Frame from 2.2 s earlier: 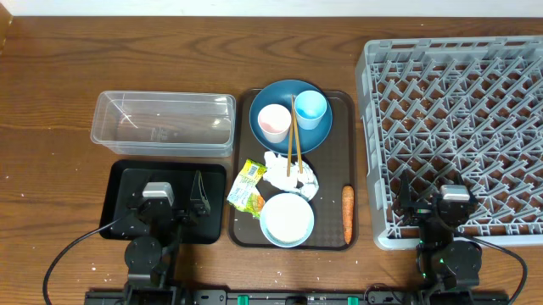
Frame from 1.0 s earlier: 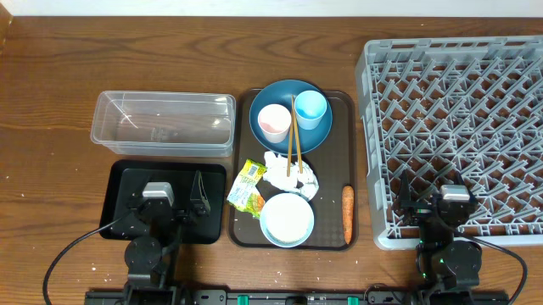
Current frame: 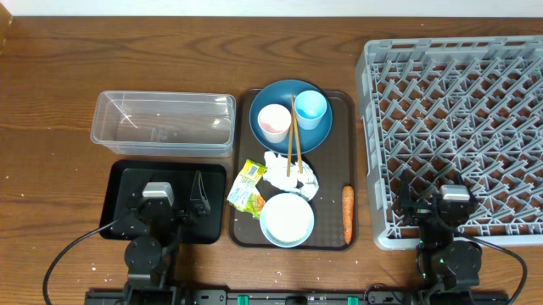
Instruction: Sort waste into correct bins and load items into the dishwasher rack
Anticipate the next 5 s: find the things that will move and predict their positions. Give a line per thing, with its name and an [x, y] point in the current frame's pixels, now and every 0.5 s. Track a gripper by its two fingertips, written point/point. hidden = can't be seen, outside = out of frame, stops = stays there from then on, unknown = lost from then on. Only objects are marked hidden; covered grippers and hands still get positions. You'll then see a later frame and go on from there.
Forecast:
left gripper: [150, 173]/[199, 171] [150, 173]/[199, 171] [142, 184]/[200, 191] [135, 190]/[202, 202] [134, 176]/[202, 181] [149, 167]/[212, 177] [170, 166]/[227, 182] [196, 168]/[245, 189] [220, 172]/[260, 193] [229, 171]/[264, 191] [233, 172]/[264, 192]

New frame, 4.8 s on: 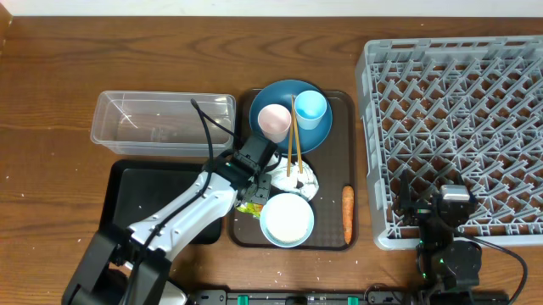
yellow-green snack wrapper: [247, 188] [247, 188] [247, 188] [250, 188] [254, 183] [236, 162] [203, 132] [183, 114] hidden [173, 119] [169, 126]
left gripper: [232, 172]/[264, 191] [234, 173]/[265, 192] [236, 174]/[265, 192] [246, 177]/[260, 186] [250, 175]/[256, 179] [230, 158]/[238, 161] [200, 132]/[208, 134] [181, 117]/[190, 118] [181, 118]/[189, 118] [171, 118]/[200, 121] [165, 118]/[211, 124]

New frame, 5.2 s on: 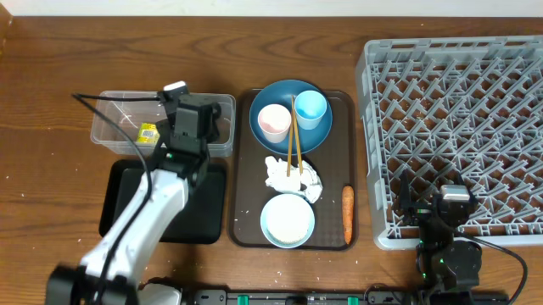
small crumpled white napkin: [311, 182] [311, 182] [311, 182] hidden hidden hidden hidden [319, 163] [272, 125] hidden hidden
left gripper: [165, 119]/[214, 125] [221, 152]/[268, 175] [281, 176]/[317, 205] [292, 174]/[326, 203] [294, 173]/[327, 200] [298, 174]/[324, 195] [309, 179]/[315, 184] [303, 165]/[309, 170] [254, 134]/[261, 138] [189, 118]/[197, 120] [186, 138]/[207, 146]

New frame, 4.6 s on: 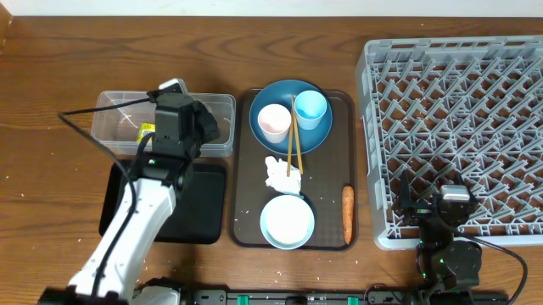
light blue bowl of rice: [288, 222] [288, 222] [288, 222] [288, 222] [288, 222] [290, 222] [302, 223] stops
left gripper: [188, 119]/[196, 121] [186, 141]/[209, 150] [184, 164]/[222, 180] [192, 181]/[237, 201] [218, 184]/[255, 206] [232, 185]/[263, 208] [244, 182]/[275, 206] [250, 168]/[282, 189] [250, 165]/[279, 188] [249, 164]/[280, 186] [259, 169]/[276, 181]

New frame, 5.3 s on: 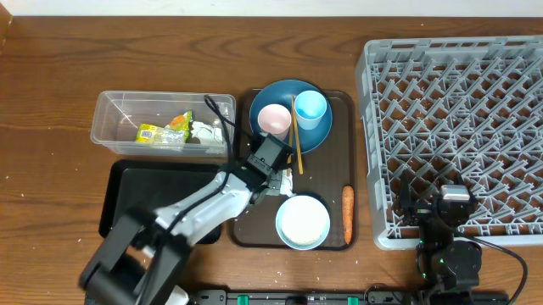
large crumpled white napkin: [277, 177] hidden [242, 170] hidden [249, 163] [249, 163] [249, 163] [249, 162] [242, 153] [222, 130] [187, 116]
left gripper: [266, 173]/[272, 178] [245, 163]/[253, 168] [228, 160]/[246, 170] [233, 163]/[263, 183] [241, 164]/[270, 185] [242, 165]/[271, 186] [243, 165]/[271, 186] [249, 166]/[267, 180] [249, 162]/[256, 166] [228, 143]/[236, 147] [202, 125]/[210, 129]

